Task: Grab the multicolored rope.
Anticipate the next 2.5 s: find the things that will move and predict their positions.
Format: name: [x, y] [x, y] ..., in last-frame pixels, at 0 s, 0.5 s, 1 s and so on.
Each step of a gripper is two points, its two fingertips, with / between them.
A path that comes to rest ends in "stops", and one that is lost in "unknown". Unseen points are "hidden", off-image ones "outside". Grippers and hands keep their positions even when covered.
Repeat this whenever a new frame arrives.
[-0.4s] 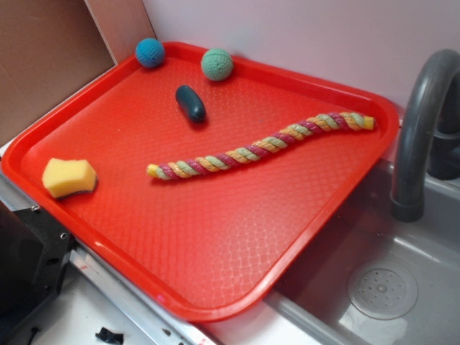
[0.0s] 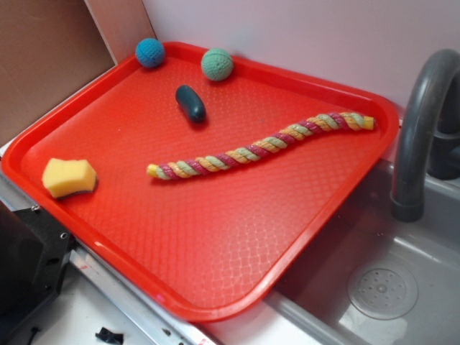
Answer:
black robot gripper: outside outside [198, 86]/[167, 47] [245, 152]/[216, 106] [258, 185]/[237, 143] [263, 183]/[252, 154]

